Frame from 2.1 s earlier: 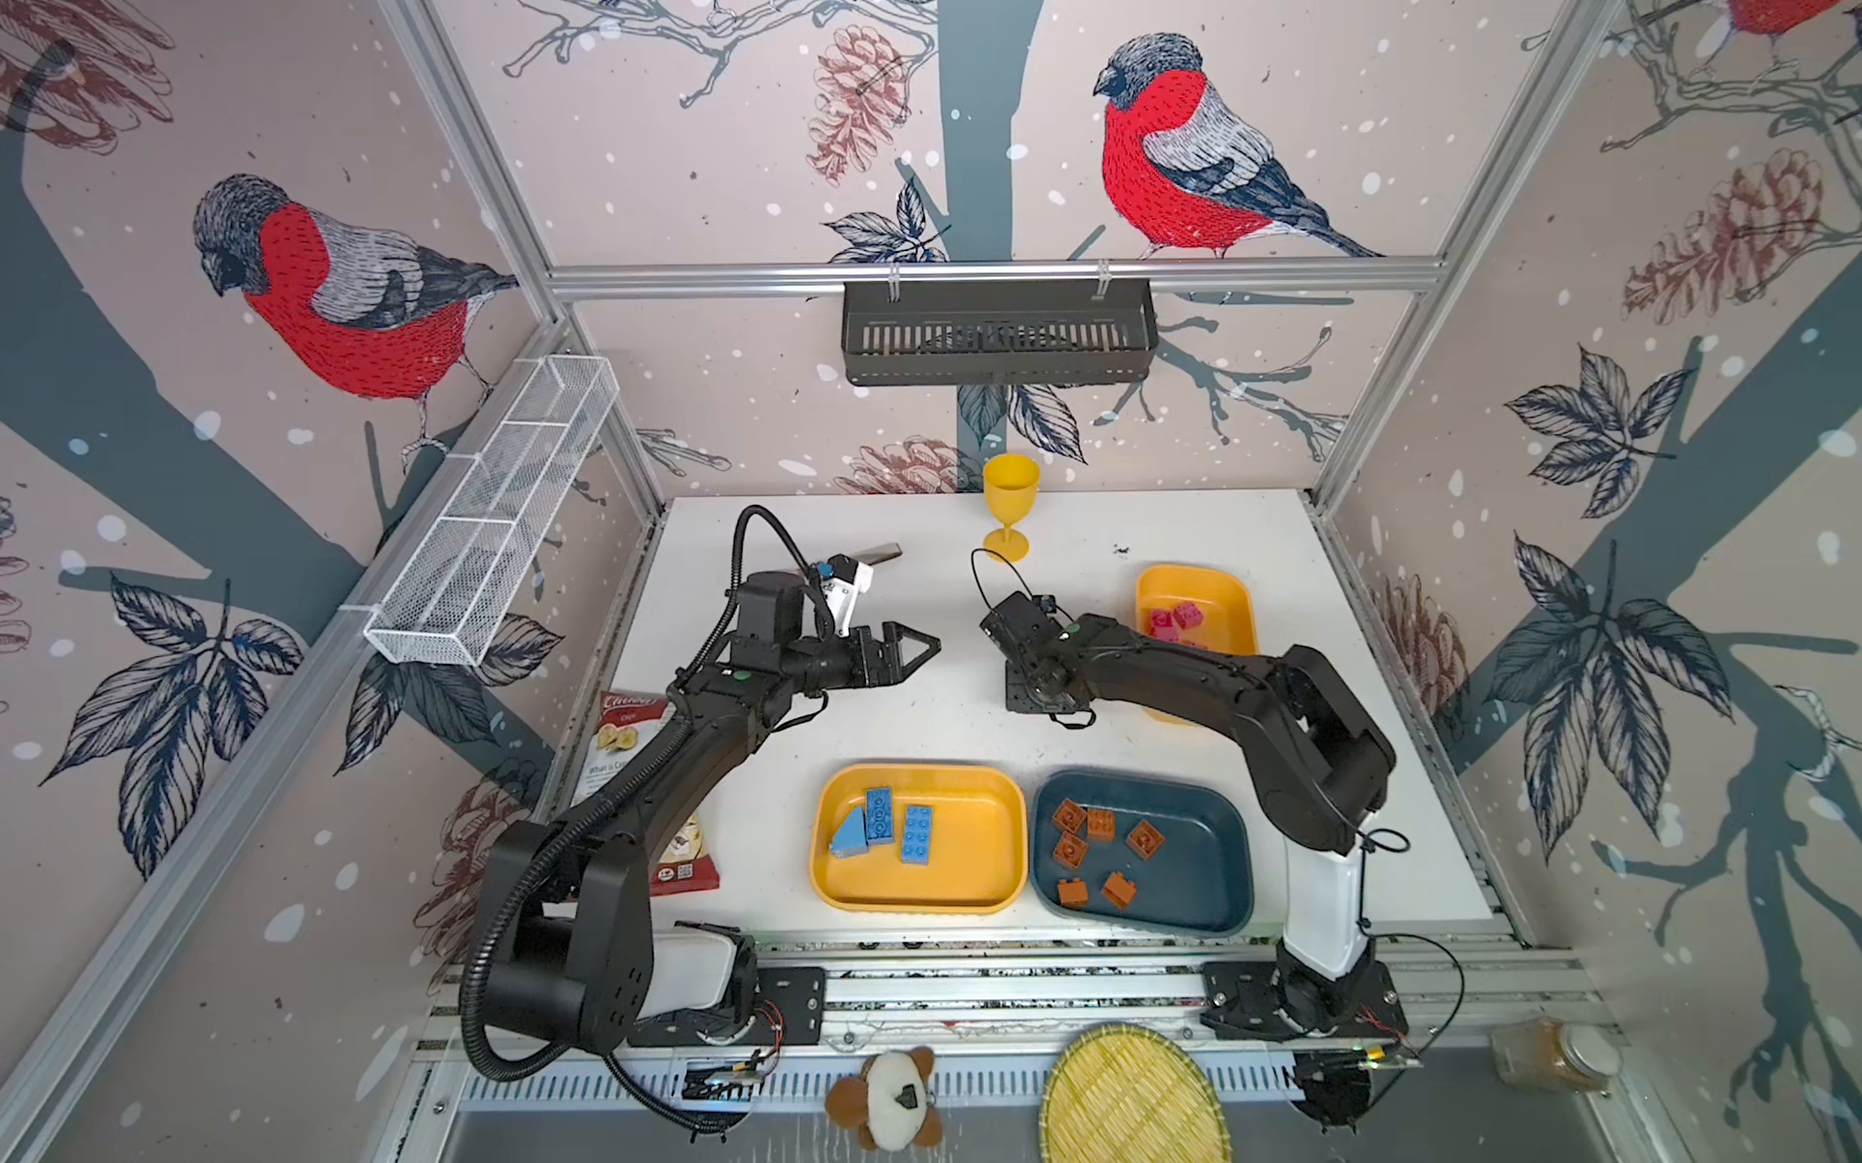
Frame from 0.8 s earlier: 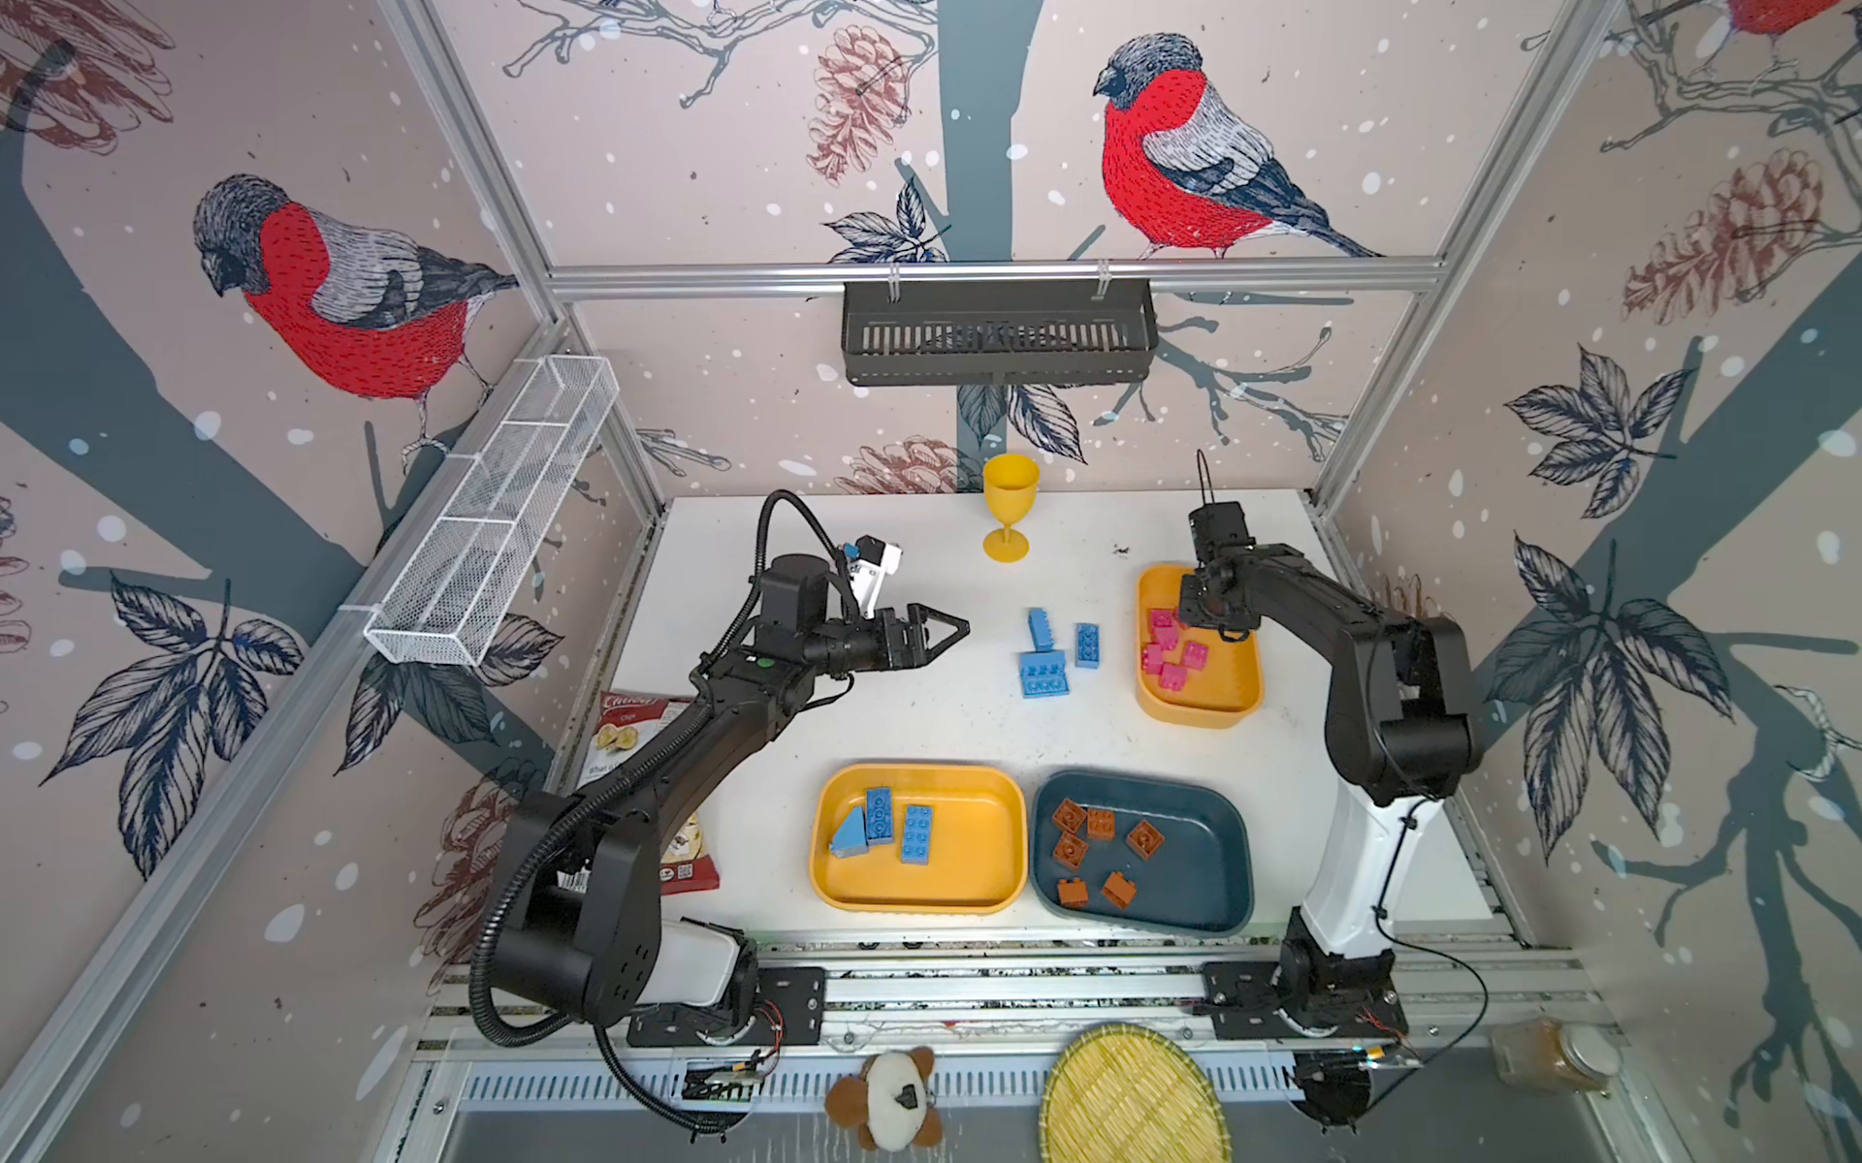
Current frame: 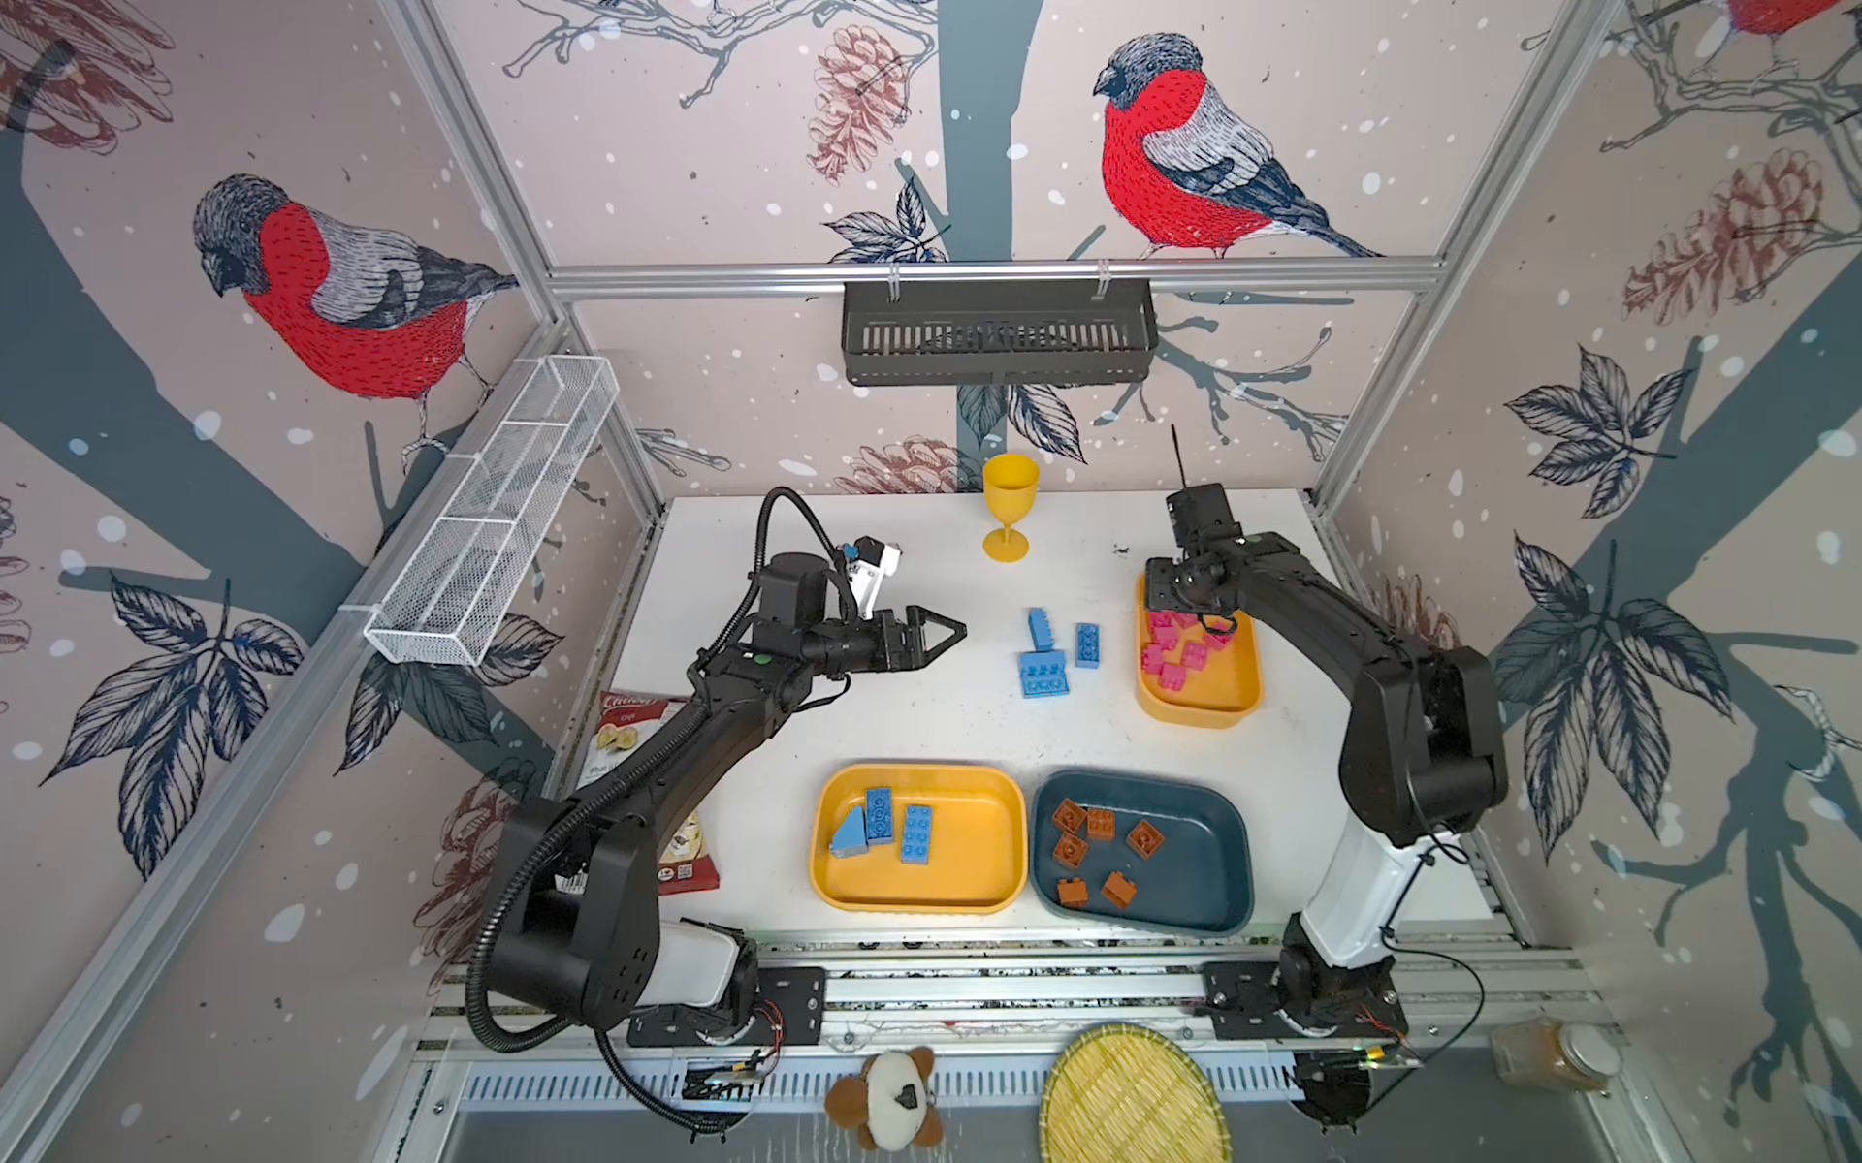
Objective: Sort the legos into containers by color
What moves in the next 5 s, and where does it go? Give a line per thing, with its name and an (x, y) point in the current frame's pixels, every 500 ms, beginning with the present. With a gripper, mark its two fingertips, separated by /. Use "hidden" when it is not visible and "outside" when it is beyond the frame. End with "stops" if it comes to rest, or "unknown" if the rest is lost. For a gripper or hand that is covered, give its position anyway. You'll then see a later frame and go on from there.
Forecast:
long blue lego brick: (1044, 683) (1044, 683) hidden hidden hidden hidden hidden hidden hidden (989, 718) (975, 794)
left gripper: (966, 625)/(963, 634) (940, 628)/(937, 637) (934, 639)/(934, 648) (934, 642)/(931, 651) (934, 647)/(931, 654) (934, 649)/(931, 658) (934, 651)/(931, 659) (934, 651)/(931, 660) (934, 649)/(931, 657) (927, 656)/(924, 664) (909, 678)/(906, 687)
right gripper: (1155, 605)/(1187, 611) (1027, 645)/(1059, 645) (1027, 678)/(1045, 700) (1024, 688)/(1044, 712) (1021, 694)/(1042, 718) (1018, 698)/(1039, 721) (1012, 698)/(1032, 721) (1019, 697)/(1038, 720) (1017, 696)/(1031, 714) (986, 722)/(998, 740) (970, 798)/(982, 818)

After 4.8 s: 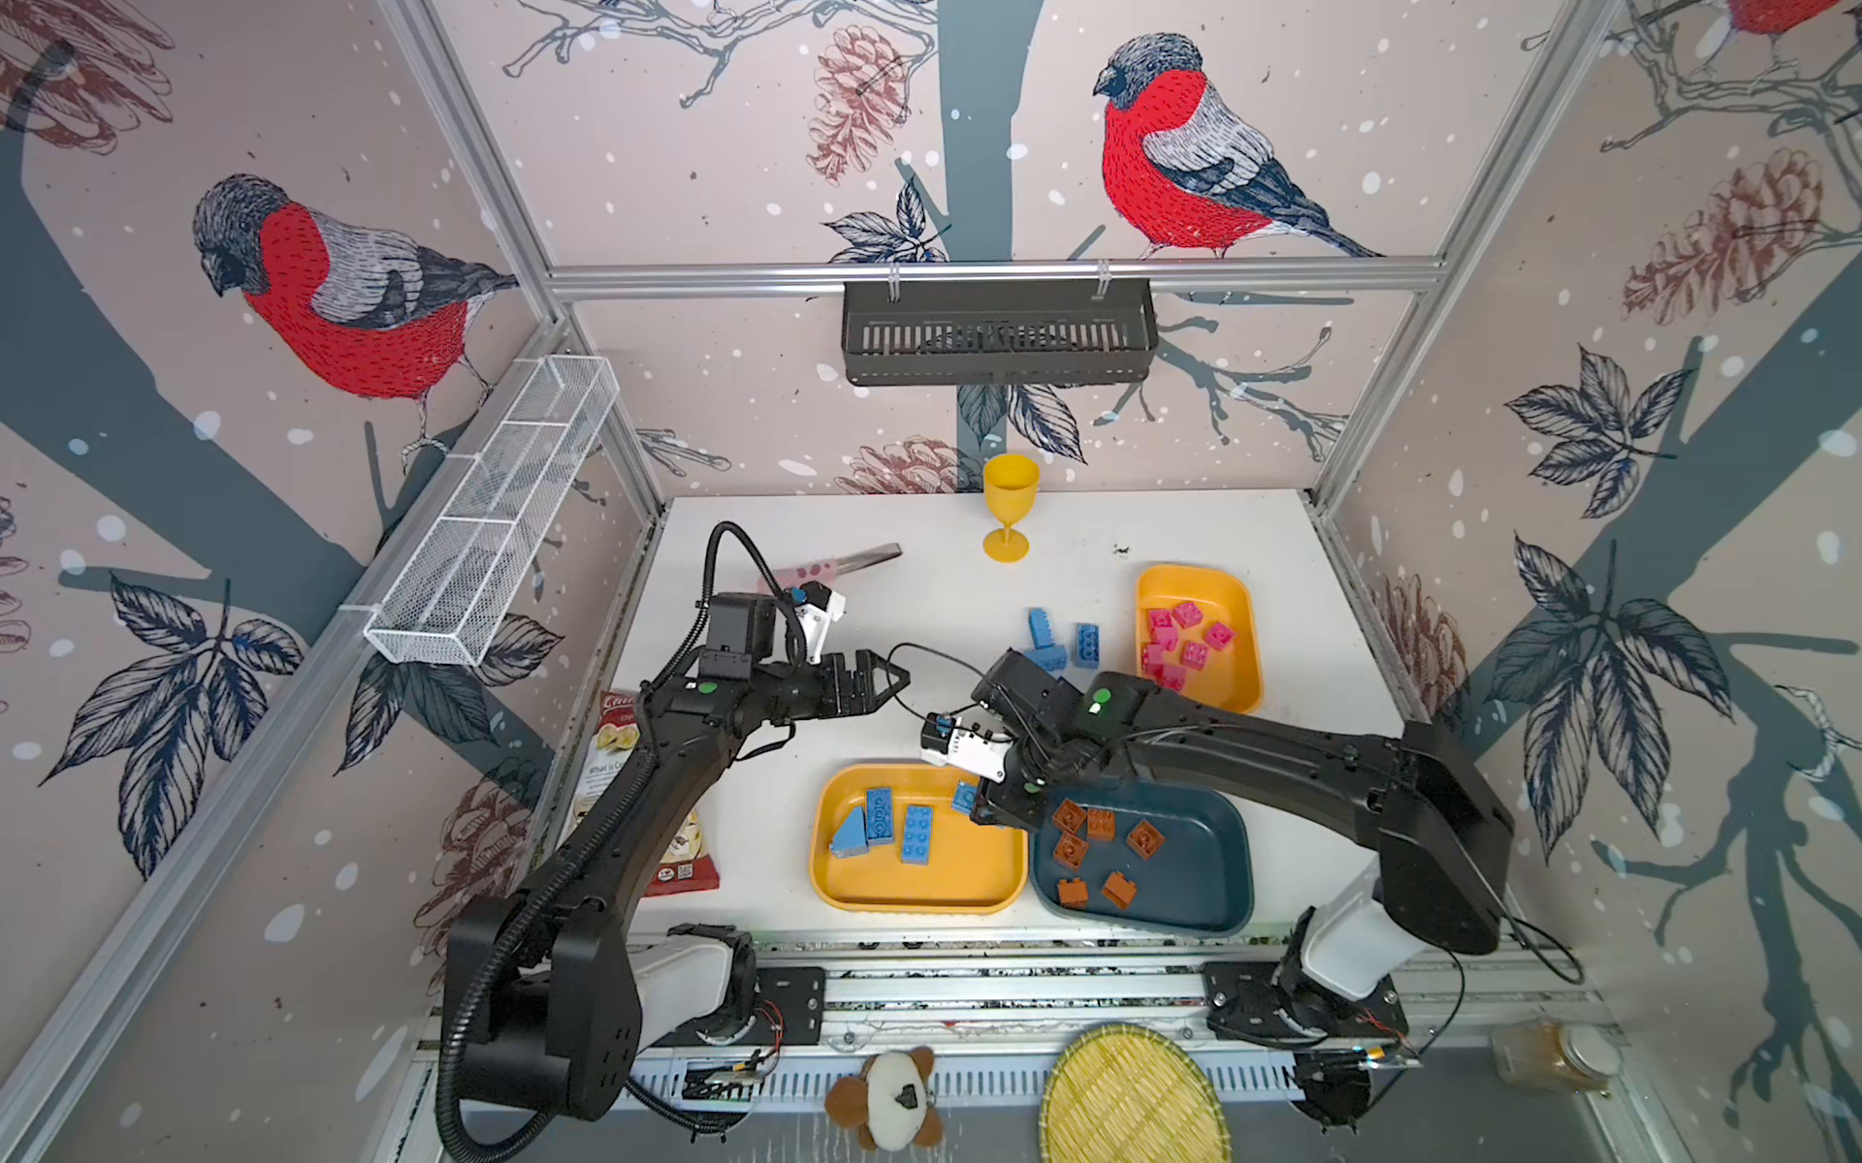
right gripper: (975, 794)/(986, 814) (962, 804)/(976, 824) (982, 758)/(996, 780) (1026, 689)/(1042, 712) (1042, 660)/(1059, 683) (1036, 666)/(1050, 689) (1030, 672)/(1046, 695) (1031, 672)/(1049, 696) (1044, 674)/(1060, 695) stops

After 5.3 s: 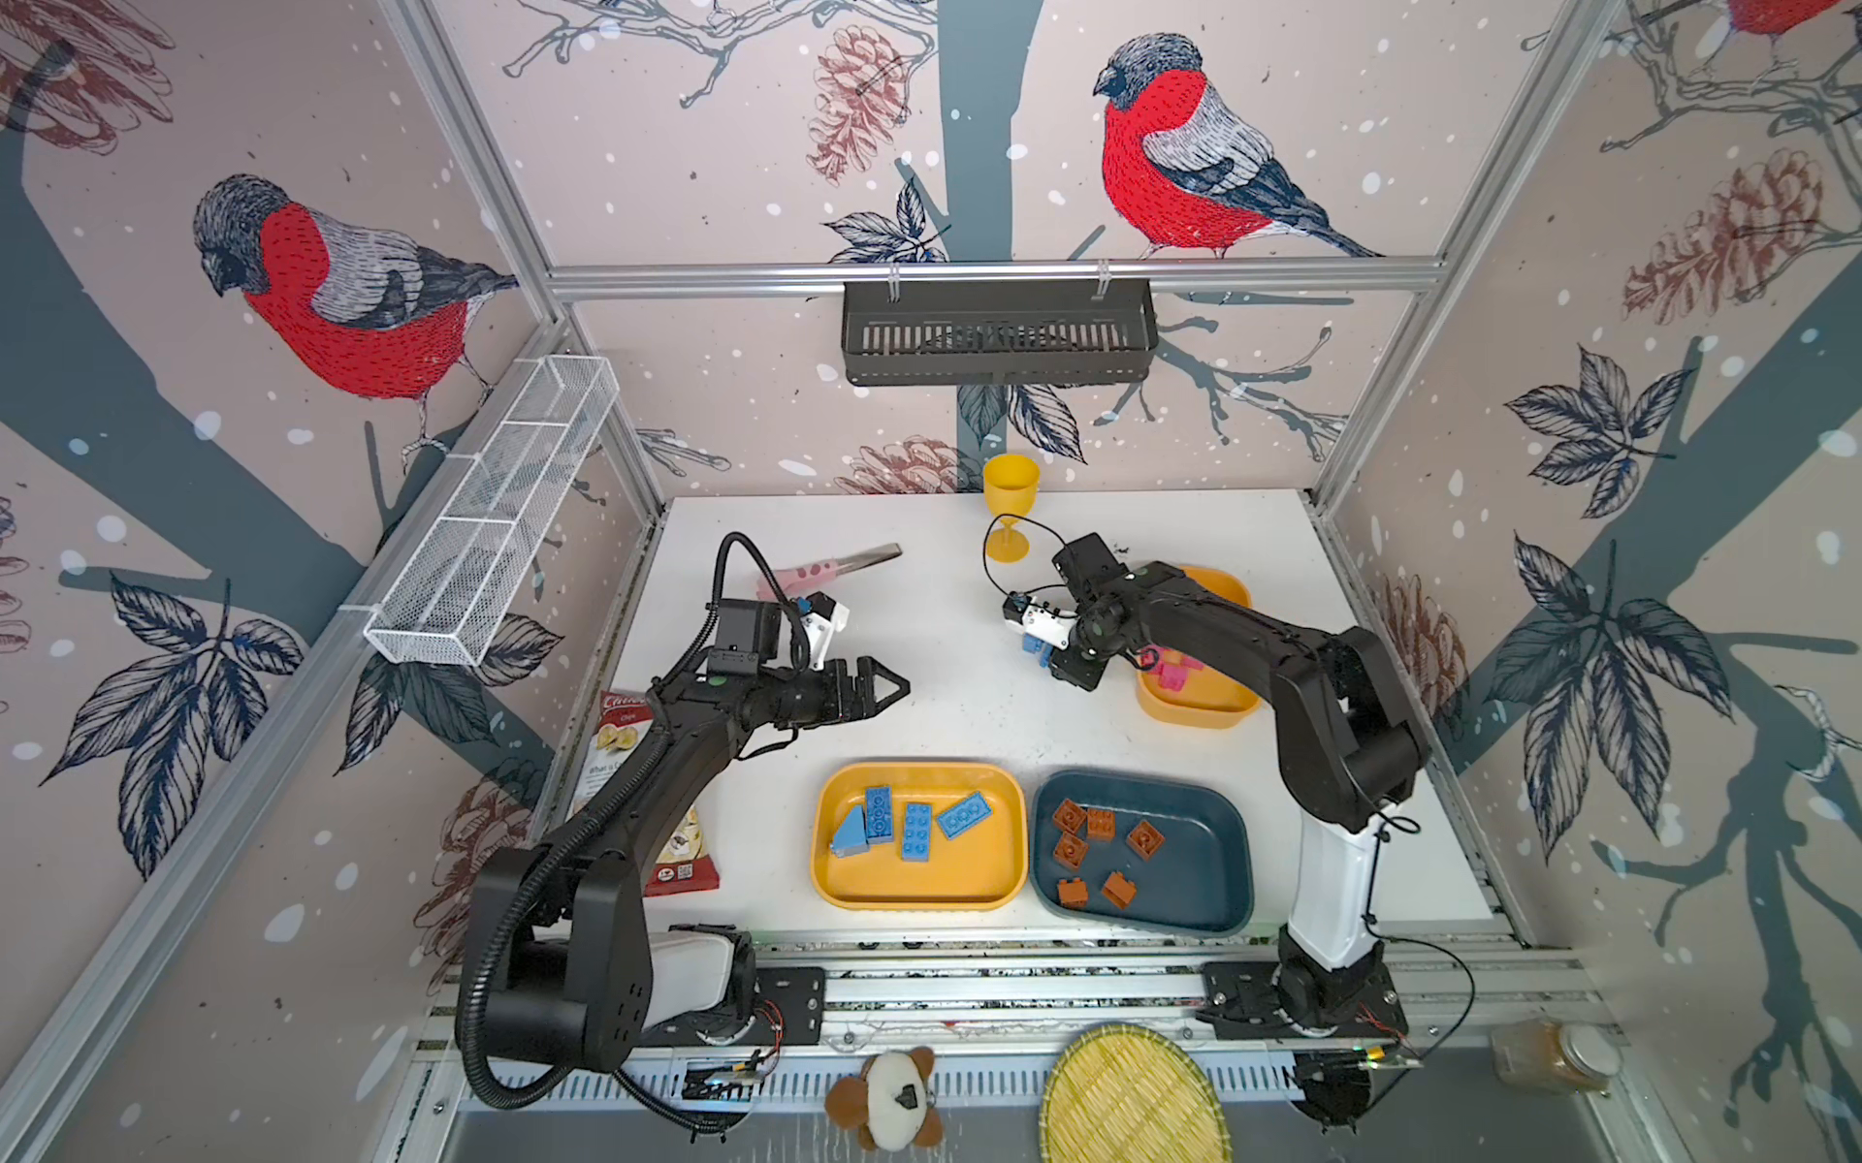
long blue lego brick: (1042, 645) (1002, 747) (963, 849) (963, 856) (966, 875) stops
small blue lego brick: hidden hidden (1036, 628) (1036, 628) hidden (1036, 628) (1036, 628) (1034, 628) (1017, 649) (968, 753) (954, 826)
right gripper: (1053, 657)/(1065, 677) (1014, 750)/(1021, 772) (975, 843)/(978, 866) (973, 805)/(979, 831) (1027, 639)/(1048, 661) (1026, 628)/(1056, 634) (1019, 623)/(1050, 634) (1020, 625)/(1046, 633) (1006, 644)/(1032, 649) (958, 754)/(985, 753) (940, 813)/(969, 810)

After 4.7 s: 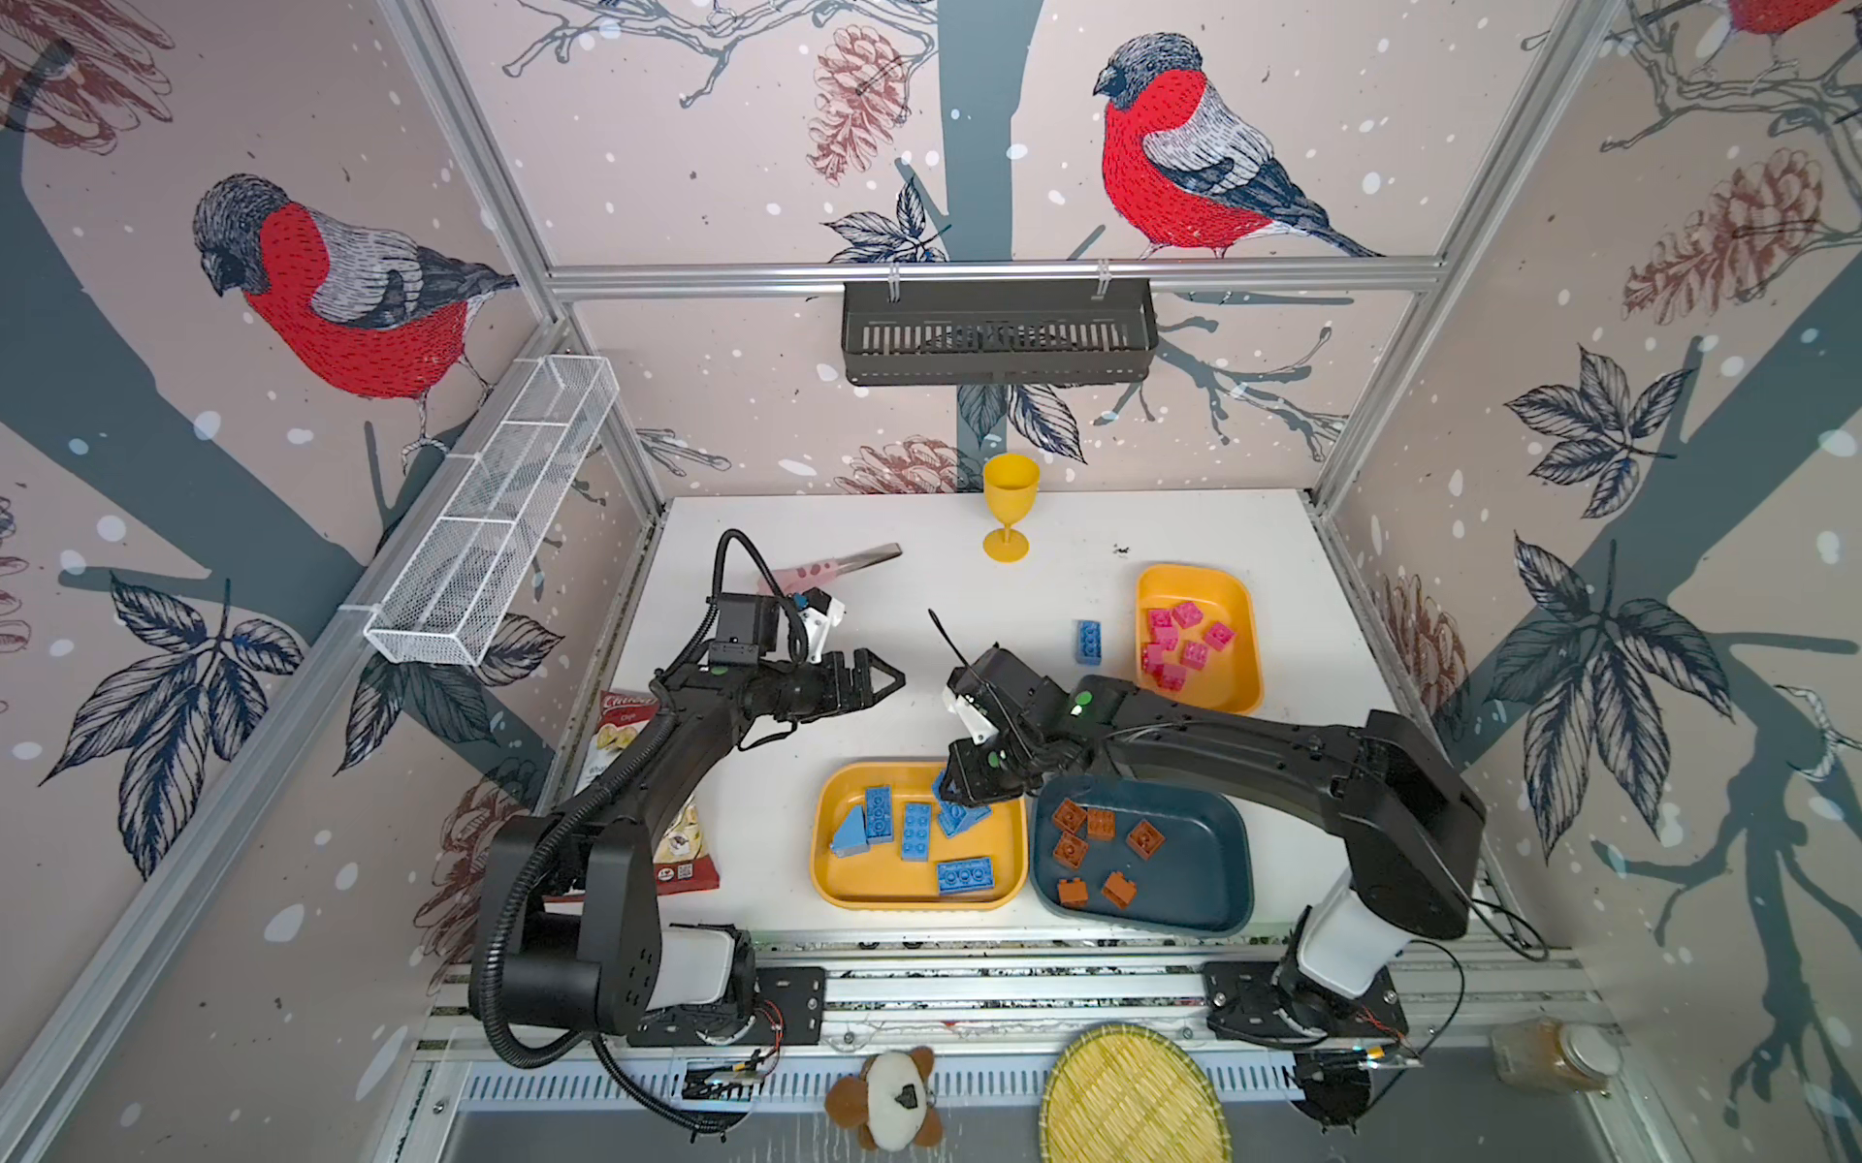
small blue lego brick: (951, 788) (955, 836) stops
small blue lego brick: (1088, 643) (1088, 643) hidden (1088, 643) (1088, 643) (1087, 642) (1069, 636) hidden hidden (954, 808) (954, 808)
right gripper: (943, 791)/(969, 788) (936, 816)/(967, 814) (981, 721)/(1014, 721) (1052, 651)/(1084, 651) (1071, 638)/(1101, 638) (1069, 640)/(1098, 640) (1054, 636)/(1080, 636) (985, 729)/(1011, 723) (959, 822)/(985, 814) (982, 788)/(1010, 779) (1071, 743)/(1088, 750)

